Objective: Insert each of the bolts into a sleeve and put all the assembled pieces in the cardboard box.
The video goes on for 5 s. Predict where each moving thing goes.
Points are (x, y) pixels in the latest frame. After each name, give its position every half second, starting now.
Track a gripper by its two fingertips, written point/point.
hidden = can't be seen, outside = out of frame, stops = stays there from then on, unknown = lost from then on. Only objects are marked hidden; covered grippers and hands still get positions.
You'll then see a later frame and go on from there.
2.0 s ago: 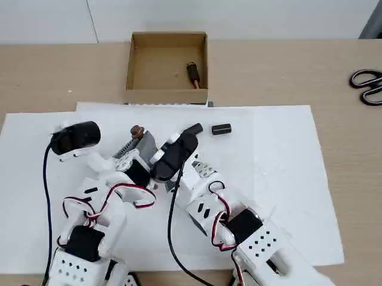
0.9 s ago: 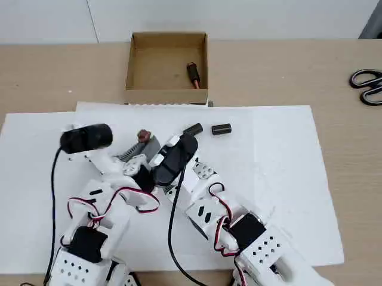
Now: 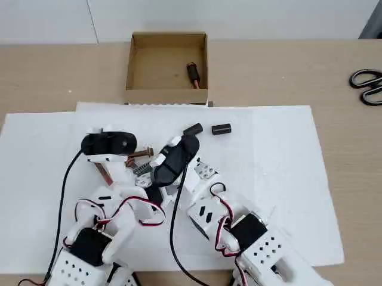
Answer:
rusty bolt: hidden hidden hidden hidden hidden (199, 76) (201, 68) (198, 65) (193, 69) (191, 72) (189, 74)
black sleeve: hidden hidden hidden hidden hidden (196, 71) (200, 63) (196, 60) (192, 65) (190, 68) (189, 71)
left gripper: (153, 161)/(165, 160) (130, 144)/(145, 142) (104, 153)/(119, 154) (99, 166)/(114, 169) (99, 169)/(113, 172) (99, 169)/(113, 172) (99, 169)/(113, 172) (99, 169)/(113, 172) (99, 168)/(114, 170) (100, 166)/(115, 169) (100, 165)/(116, 167)
right gripper: (162, 169)/(171, 161) (162, 170)/(171, 161) (180, 156)/(190, 148) (205, 132)/(216, 126) (212, 97)/(224, 92) (198, 81)/(209, 77) (195, 65)/(206, 62) (191, 62)/(202, 59) (189, 64)/(201, 60) (191, 63)/(204, 59) (193, 61)/(207, 58)

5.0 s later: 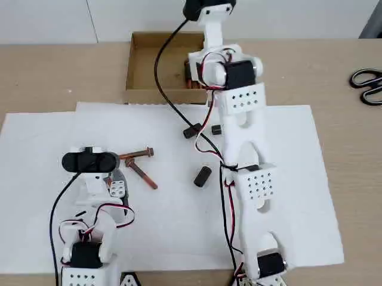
right gripper: (193, 61)/(207, 58) (206, 58)/(221, 55) (221, 70)/(236, 66) (229, 106)/(244, 103) (235, 148)/(251, 146) (234, 157)/(250, 158) (226, 165)/(242, 169) (209, 169)/(225, 175) (200, 161)/(217, 168) (196, 163)/(214, 170) (192, 164)/(210, 172)

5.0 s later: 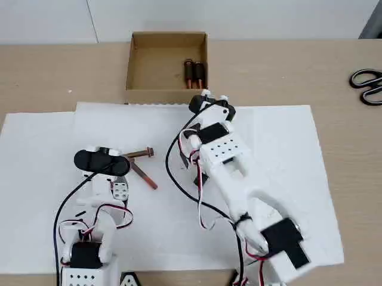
black sleeve: (202, 176) (202, 177) (201, 177) (201, 170) (201, 161) hidden hidden hidden hidden hidden hidden
left gripper: (105, 165)/(121, 168) (105, 165)/(121, 168) (105, 165)/(121, 168) (105, 165)/(121, 168) (105, 165)/(121, 168) (101, 167)/(116, 170) (91, 149)/(108, 151) (89, 152)/(106, 152) (89, 161)/(106, 158) (89, 169)/(106, 164) (92, 172)/(107, 165)
right gripper: (192, 164)/(210, 172) (193, 169)/(208, 176) (194, 174)/(206, 180) (194, 168)/(206, 174) (195, 160)/(206, 166) (222, 139)/(235, 143) (259, 133)/(271, 139) (274, 133)/(286, 140) (284, 133)/(295, 141) (293, 134)/(304, 142) (295, 134)/(306, 142)

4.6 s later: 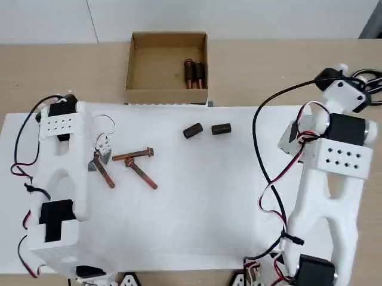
rusty bolt: (104, 171) (104, 172) (105, 172) (107, 170) (120, 154) (135, 120) (135, 131) (135, 150) (135, 155) (151, 161) (154, 162)
black sleeve: hidden hidden hidden hidden (277, 125) (266, 157) (239, 181) hidden (184, 188) (180, 187) (175, 189)
left gripper: (90, 171)/(106, 165) (93, 172)/(107, 165) (95, 172)/(108, 165) (97, 170)/(108, 164) (110, 150)/(120, 145) (128, 118)/(140, 115) (127, 130)/(141, 129) (126, 147)/(138, 141) (125, 150)/(136, 144) (142, 155)/(153, 149) (145, 157)/(157, 151)
right gripper: (295, 134)/(306, 142) (295, 134)/(306, 142) (295, 134)/(306, 142) (295, 134)/(306, 142) (276, 129)/(290, 134) (260, 163)/(274, 159) (228, 188)/(240, 179) (198, 188)/(208, 179) (181, 196)/(191, 187) (177, 195)/(186, 185) (172, 197)/(181, 187)

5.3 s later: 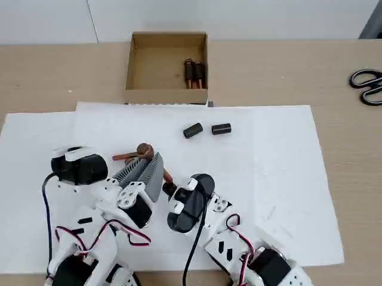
rusty bolt: (155, 163) (157, 167) (164, 183) (164, 185) (165, 187) (169, 189) (173, 190) (182, 184) (196, 169) hidden hidden
black sleeve: (172, 191) (174, 189) (174, 189) hidden hidden hidden hidden (180, 181) (193, 165) hidden hidden
left gripper: (147, 158)/(159, 152) (149, 161)/(160, 157) (155, 177)/(168, 173) (156, 179)/(169, 175) (154, 178)/(167, 175) (150, 173)/(162, 171) (146, 168)/(157, 168) (133, 166)/(144, 168) (111, 169)/(124, 171) stops
right gripper: (169, 198)/(178, 188) (171, 196)/(180, 187) (170, 197)/(179, 187) (168, 197)/(177, 188) (167, 198)/(176, 188) (168, 197)/(177, 187) (169, 196)/(178, 187) (176, 188)/(185, 179) (188, 164)/(198, 156) (183, 125)/(192, 118) (177, 85)/(187, 80)

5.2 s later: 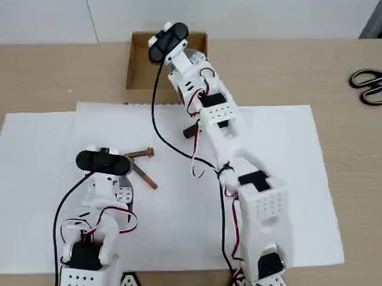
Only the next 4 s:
right gripper: (175, 70)/(184, 64) (184, 87)/(195, 79) (194, 103)/(205, 93) (203, 120)/(215, 108) (209, 127)/(218, 114) (215, 134)/(220, 119) (222, 131)/(226, 117) (228, 122)/(234, 109) (234, 112)/(242, 102)

